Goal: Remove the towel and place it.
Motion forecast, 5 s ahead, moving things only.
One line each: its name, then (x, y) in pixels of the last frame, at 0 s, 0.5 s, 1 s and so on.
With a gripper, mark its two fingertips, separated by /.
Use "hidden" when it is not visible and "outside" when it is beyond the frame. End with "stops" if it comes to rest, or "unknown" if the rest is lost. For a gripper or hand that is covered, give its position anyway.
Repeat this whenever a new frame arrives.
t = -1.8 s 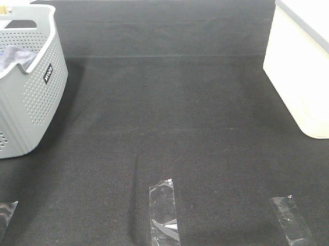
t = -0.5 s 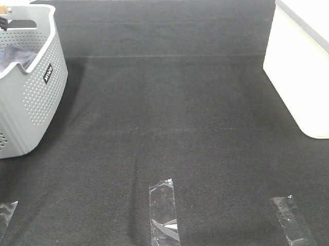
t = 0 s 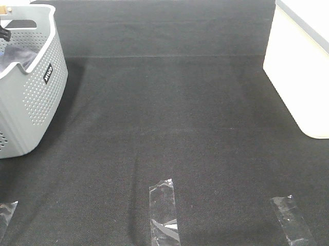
grey-purple towel: (11, 60) (11, 60) (11, 60) (10, 58) (9, 51) (7, 41) (21, 28) (61, 43) (82, 38) (91, 41) (98, 36)
right gripper: outside outside outside outside outside outside outside outside outside (257, 125)/(261, 118) (217, 89)/(225, 75)

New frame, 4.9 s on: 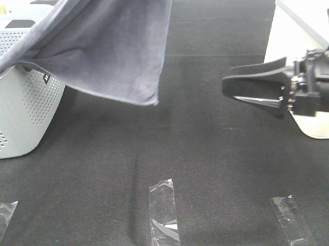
grey-purple towel: (98, 37) (102, 34) (105, 32) (106, 31) (109, 31) (112, 32) (118, 34) (130, 35) (141, 36) (158, 38) (173, 50)
right gripper: (223, 87)/(231, 74) (179, 99)/(187, 83) (169, 87)/(177, 78) (165, 76)/(174, 69) (159, 74)/(169, 68) (153, 77)/(159, 73) (154, 73)/(158, 71) (188, 48)/(188, 45) outside outside outside

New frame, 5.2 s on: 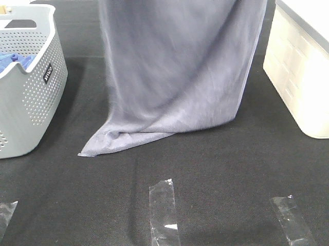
grey-purple towel: (177, 56) (178, 42) (179, 27) (181, 15) (185, 34) (182, 47) (190, 69) (190, 102) (190, 138) (194, 163) (195, 172)
left gripper: outside outside outside outside outside (102, 29)/(105, 29) (117, 53)/(121, 53) (94, 106)/(100, 106) (80, 183)/(88, 183) outside outside
right gripper: outside outside outside outside outside (236, 17)/(239, 17) (241, 50)/(245, 51) (275, 118)/(280, 119) (306, 192)/(312, 195) outside outside

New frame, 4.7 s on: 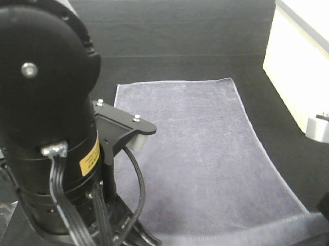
left gripper: outside outside outside outside (49, 120)/(108, 131) (42, 87)/(90, 88) (69, 89)/(107, 89) (84, 93)/(116, 94) (96, 97)/(124, 98) (104, 98)/(126, 98) (108, 94)/(122, 94)
right gripper: outside outside outside (300, 224)/(312, 232) (280, 119)/(306, 124) (256, 67)/(274, 70) (227, 52)/(243, 54) (222, 55)/(237, 56) (220, 60)/(234, 61) (219, 63)/(233, 64) (219, 64)/(233, 65)

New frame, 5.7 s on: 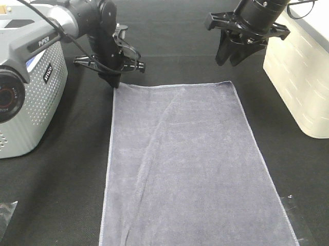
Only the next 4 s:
grey-purple towel: (193, 173) (192, 172) (189, 170) stops
left gripper: (114, 88)/(117, 88) (112, 86)/(115, 86) (104, 82)/(107, 82) (105, 73)/(108, 73) (105, 73)/(108, 73) (106, 73)/(109, 73) stops
right gripper: (219, 65)/(233, 65) (218, 62)/(233, 63) (215, 61)/(231, 61) (215, 84)/(234, 80) (217, 96)/(230, 92) (222, 95)/(225, 95) (227, 81)/(229, 81) (228, 91)/(242, 88) (223, 92)/(239, 89)

